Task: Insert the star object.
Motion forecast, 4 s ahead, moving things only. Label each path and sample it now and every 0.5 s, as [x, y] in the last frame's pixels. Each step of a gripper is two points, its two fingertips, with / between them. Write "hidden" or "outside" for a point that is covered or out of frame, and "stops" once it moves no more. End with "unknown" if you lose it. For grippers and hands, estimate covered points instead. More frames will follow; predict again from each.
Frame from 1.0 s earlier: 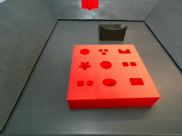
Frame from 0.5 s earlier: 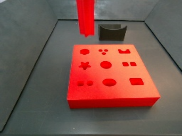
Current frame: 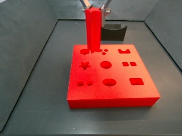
red star peg: [94, 30] [97, 42] [89, 46] [86, 48] [84, 49] [84, 51] [83, 53] [83, 56] [81, 57]
red board with shaped holes: [109, 77] [109, 77] [109, 77] [109, 77] [109, 77] [109, 77] [109, 78] [107, 76] [104, 74]
gripper: [103, 25]/[89, 24] [104, 36]/[90, 36] [96, 41]/[83, 42] [92, 41]/[79, 42] [90, 43]/[77, 44] [90, 46]/[77, 47] [89, 48]/[76, 49] [89, 54]/[77, 54] [87, 56]/[76, 56]

